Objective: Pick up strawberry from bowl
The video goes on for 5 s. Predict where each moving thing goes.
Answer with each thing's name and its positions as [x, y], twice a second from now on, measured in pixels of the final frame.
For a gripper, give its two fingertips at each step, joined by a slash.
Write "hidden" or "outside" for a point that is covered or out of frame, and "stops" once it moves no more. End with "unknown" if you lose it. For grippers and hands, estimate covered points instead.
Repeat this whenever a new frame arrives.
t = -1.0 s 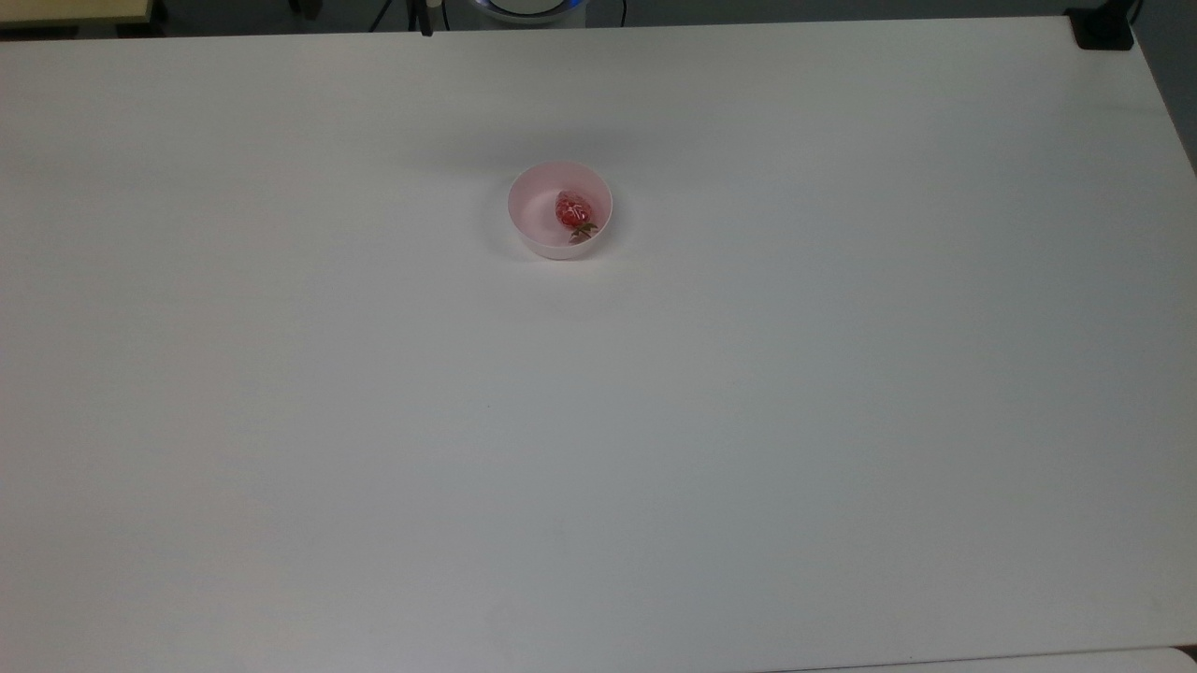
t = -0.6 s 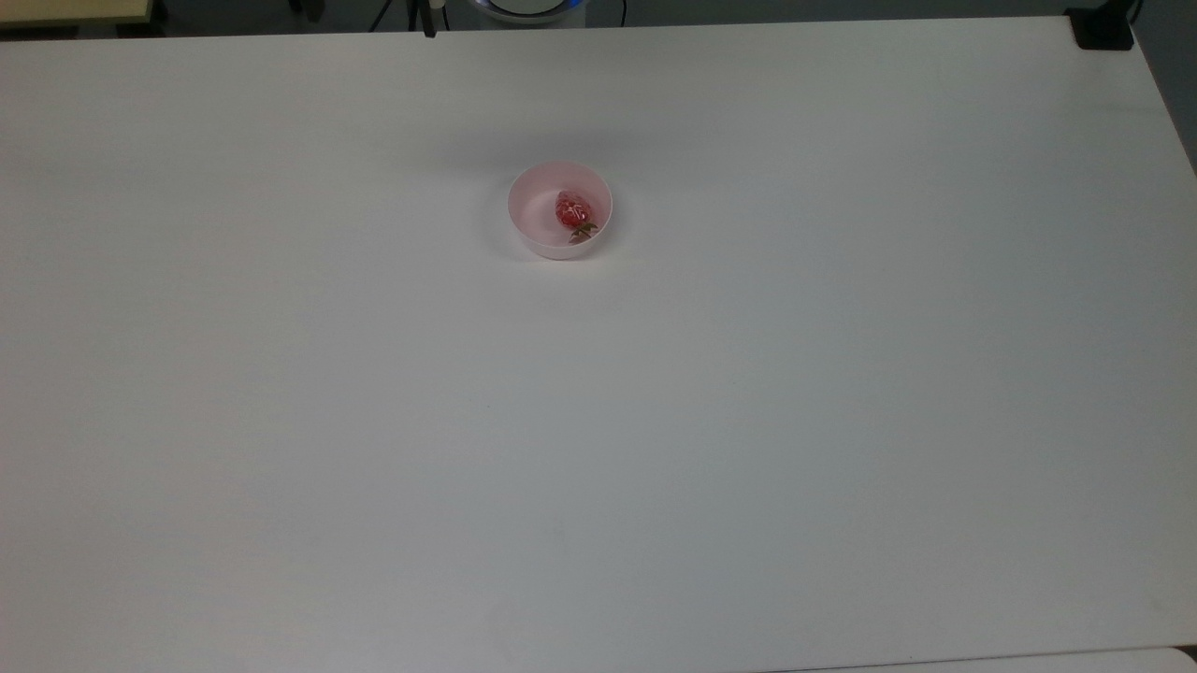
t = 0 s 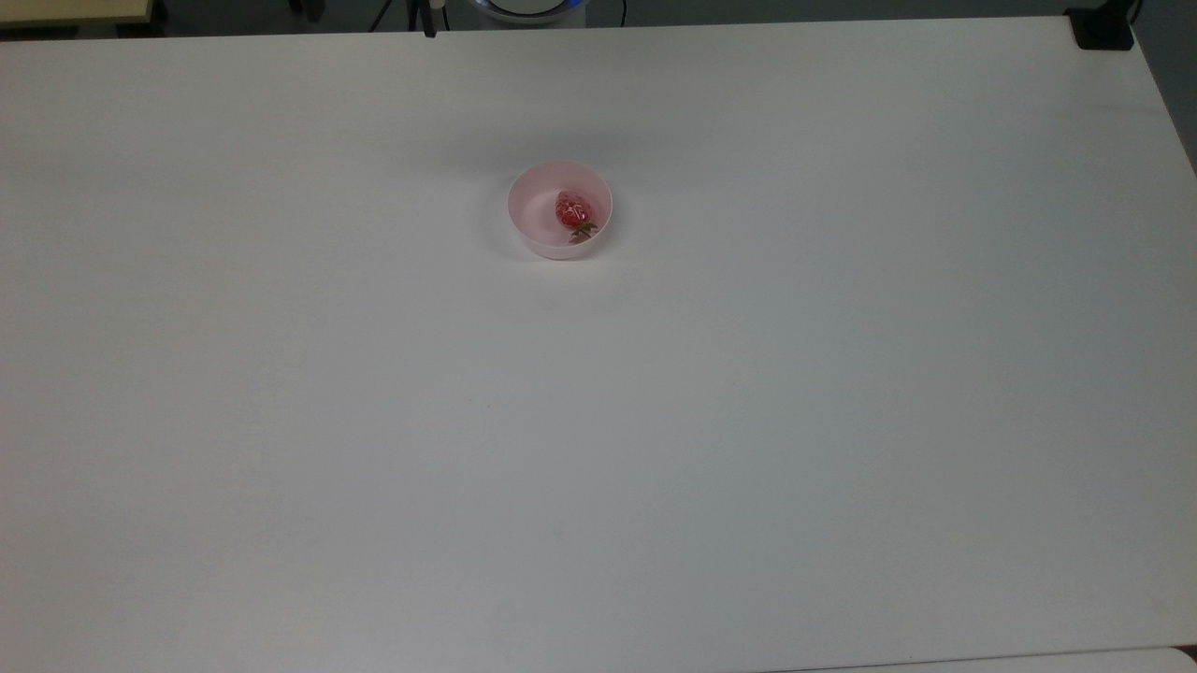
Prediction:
red toy strawberry: [576, 215] [576, 215] [576, 215] [576, 215] [576, 215] [576, 215] [572, 215] [523, 193] [404, 170] [260, 168] [252, 200]
black two-finger gripper: [312, 21]/[430, 37] [306, 53]/[424, 55] [404, 119]/[497, 124] [491, 166]/[561, 173] [523, 194]/[581, 200] [542, 214]/[592, 221] [546, 219]/[592, 226] [504, 197]/[547, 205] [389, 177]/[433, 183] [247, 176]/[292, 179] [235, 207]/[286, 209]

